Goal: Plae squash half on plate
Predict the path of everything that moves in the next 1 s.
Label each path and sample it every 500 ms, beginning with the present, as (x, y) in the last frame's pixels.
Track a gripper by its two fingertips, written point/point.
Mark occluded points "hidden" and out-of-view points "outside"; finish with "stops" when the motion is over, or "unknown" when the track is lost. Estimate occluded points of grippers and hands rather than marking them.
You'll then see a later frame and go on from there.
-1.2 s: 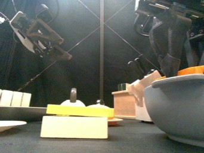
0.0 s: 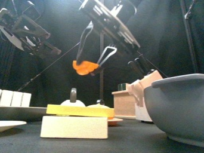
orange squash half: (85, 68) (91, 92) (103, 113)
right gripper: (78, 65)/(92, 74) (74, 79)/(90, 88) (66, 82)/(86, 94)

